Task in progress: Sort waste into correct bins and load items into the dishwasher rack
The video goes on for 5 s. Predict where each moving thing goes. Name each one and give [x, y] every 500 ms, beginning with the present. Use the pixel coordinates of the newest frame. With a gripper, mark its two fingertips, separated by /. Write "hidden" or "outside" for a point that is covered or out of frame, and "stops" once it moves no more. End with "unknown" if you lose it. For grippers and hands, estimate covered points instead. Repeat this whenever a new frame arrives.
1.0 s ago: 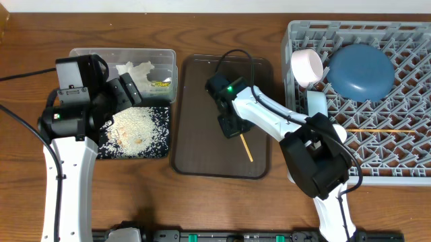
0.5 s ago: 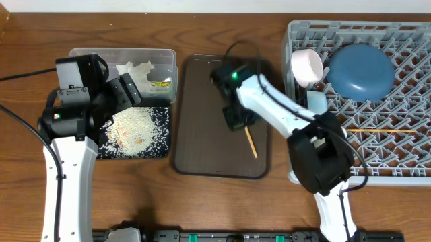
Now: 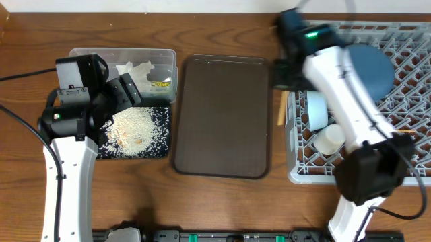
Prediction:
wooden chopstick: [284, 91] [341, 107] [382, 116] [393, 114] stops
robot's right gripper: [292, 87]/[292, 87] [371, 108]/[371, 108] [388, 107]/[392, 114] [391, 105]/[395, 111] [368, 79]/[409, 103] [362, 95]/[408, 115] [359, 54]/[410, 63] [343, 85]/[389, 87] [331, 125]/[372, 128] [325, 135]/[364, 137] [326, 135]/[364, 138]

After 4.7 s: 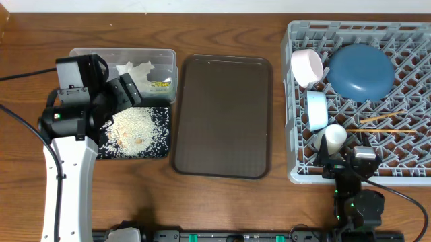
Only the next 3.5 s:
robot's left gripper: [103, 98]/[134, 85] [103, 98]/[134, 85] [103, 98]/[134, 85] [98, 87]/[132, 79] [110, 130]/[143, 127] [114, 139]/[146, 136] stops

